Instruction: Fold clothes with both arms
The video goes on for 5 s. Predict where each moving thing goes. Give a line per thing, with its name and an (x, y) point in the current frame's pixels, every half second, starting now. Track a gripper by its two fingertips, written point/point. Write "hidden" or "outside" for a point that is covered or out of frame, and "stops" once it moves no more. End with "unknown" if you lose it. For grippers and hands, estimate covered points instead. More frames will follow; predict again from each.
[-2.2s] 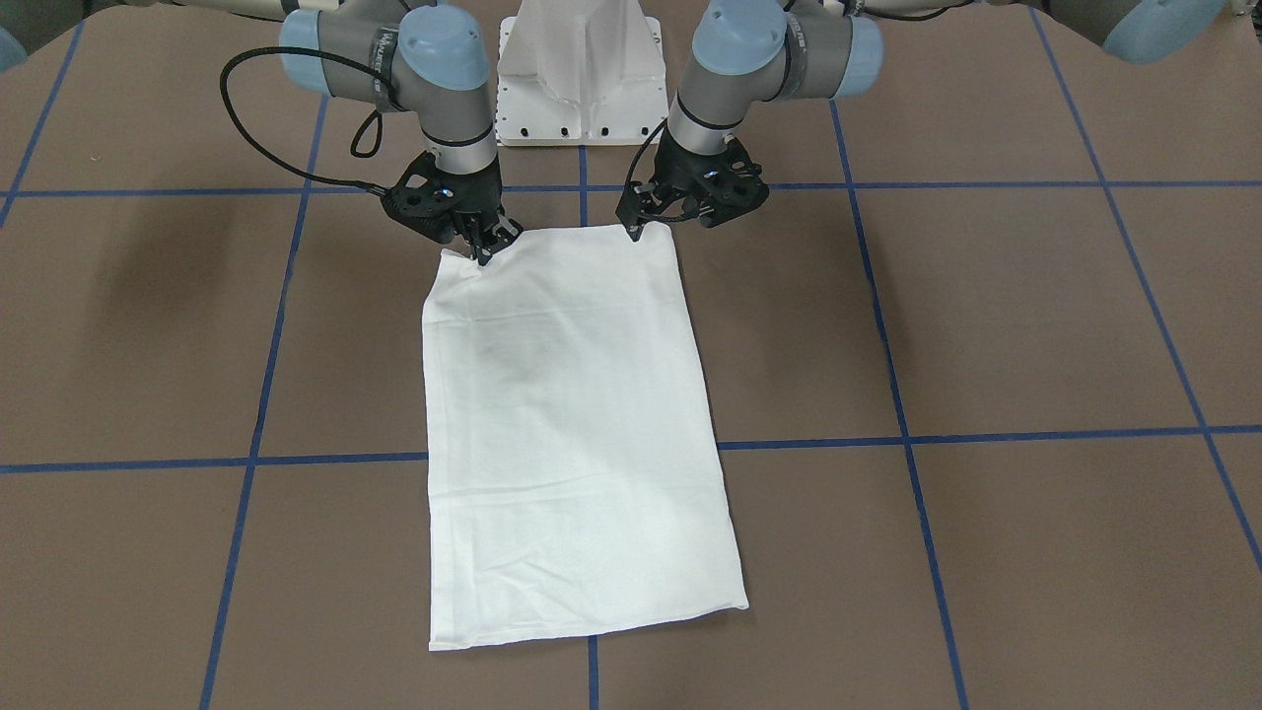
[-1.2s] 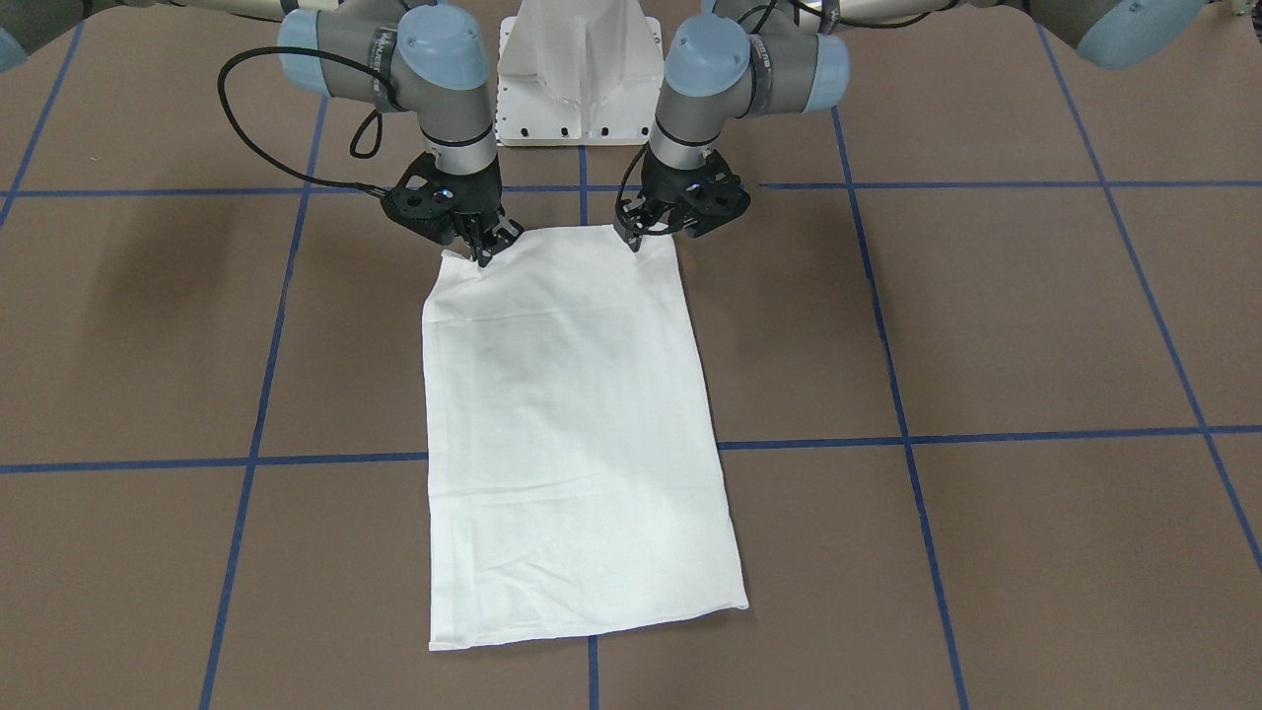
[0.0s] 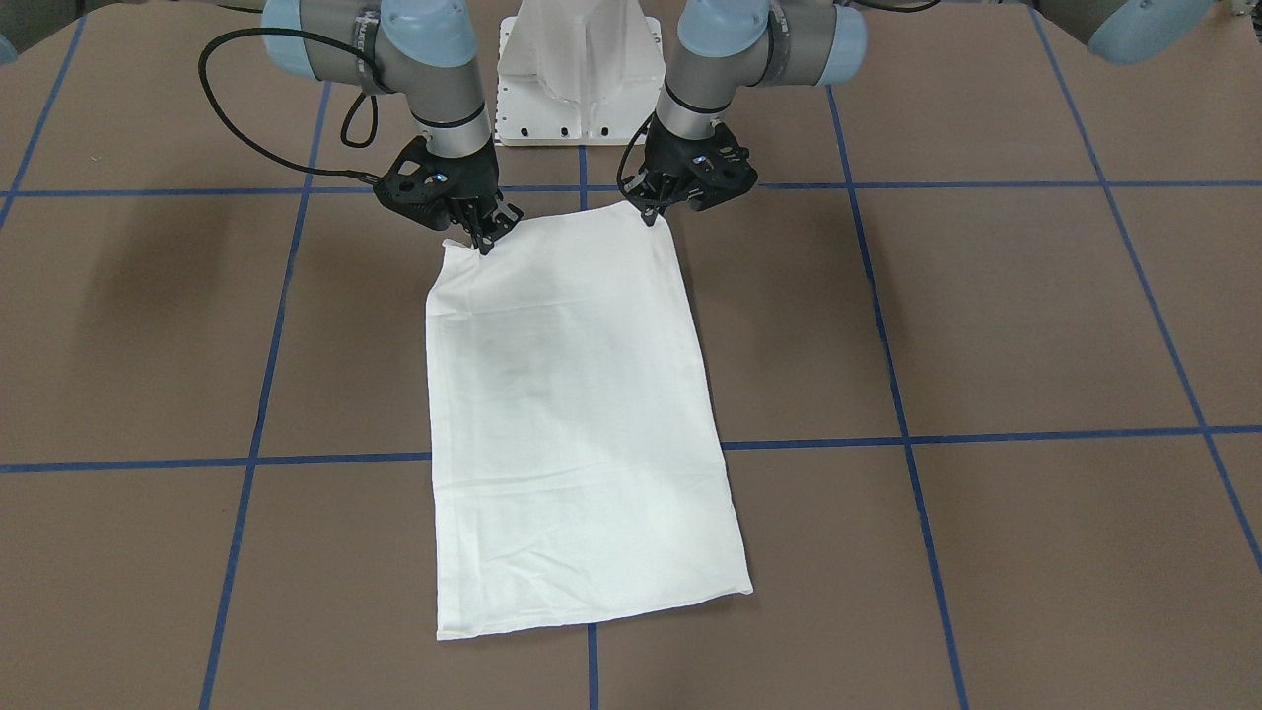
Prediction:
white garment: (578, 428) (584, 371) (591, 315) (598, 303) (605, 326) (612, 349) (615, 364) (618, 377) (620, 385) stops
robot's left gripper: (649, 223)/(646, 224) (645, 156)/(642, 157) (650, 97)/(647, 98) (660, 109)/(656, 110) (696, 166)/(692, 167) (717, 236)/(713, 237) (729, 304)/(726, 306) (731, 335)/(727, 336) (743, 355)/(730, 360) (806, 384)/(749, 413) (878, 395)/(806, 420)
robot's right gripper: (485, 252)/(483, 251) (492, 184)/(490, 183) (491, 125)/(489, 125) (494, 143)/(492, 143) (502, 202)/(500, 201) (528, 262)/(526, 262) (519, 311)/(516, 311) (546, 358)/(544, 358) (543, 380)/(540, 379) (559, 394)/(502, 379) (596, 360)/(522, 347)

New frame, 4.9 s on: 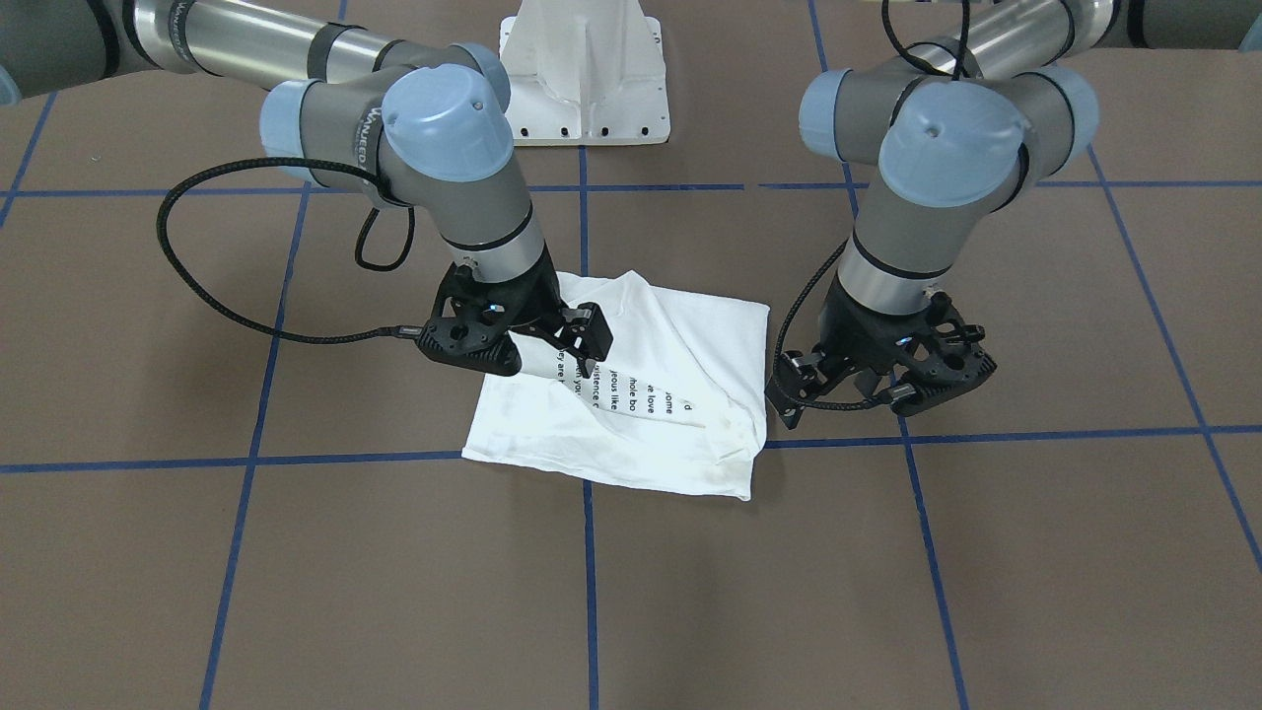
robot's left gripper: (858, 393)/(788, 421) (924, 397)/(848, 416) (934, 395)/(858, 413) (946, 394)/(870, 413) (950, 394)/(874, 414) (952, 395)/(877, 415) (949, 395)/(874, 415) (942, 394)/(866, 414) (935, 394)/(859, 415) (932, 394)/(856, 414) (956, 393)/(875, 406)
robot's right gripper: (585, 372)/(511, 356) (627, 326)/(554, 325) (653, 286)/(587, 305) (658, 272)/(608, 293) (656, 280)/(620, 297) (640, 293)/(638, 293) (620, 334)/(619, 335) (551, 410)/(550, 410) (514, 452)/(513, 452) (519, 466)/(475, 480) (438, 493)/(352, 520)

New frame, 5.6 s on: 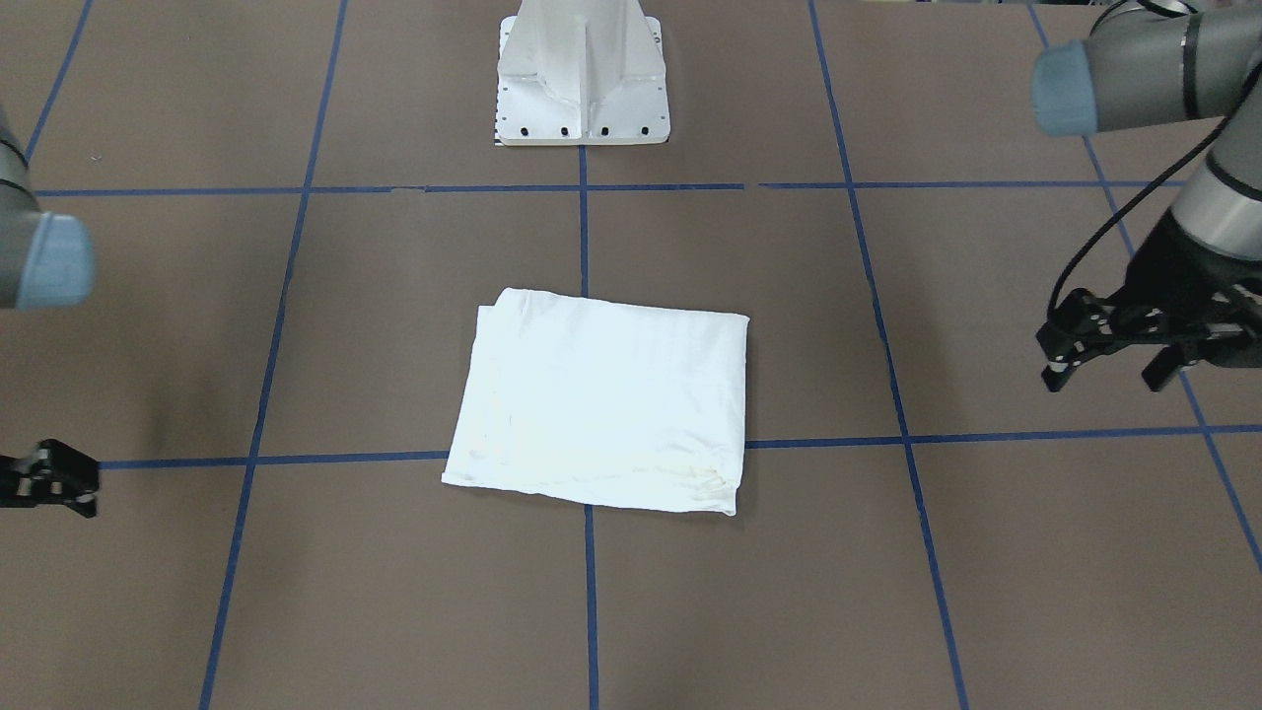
robot's left gripper: (1147, 385)/(1053, 385) outside/(1231, 319) outside outside outside outside outside outside outside stops
robot's right gripper: (92, 510)/outside outside outside outside outside outside stops

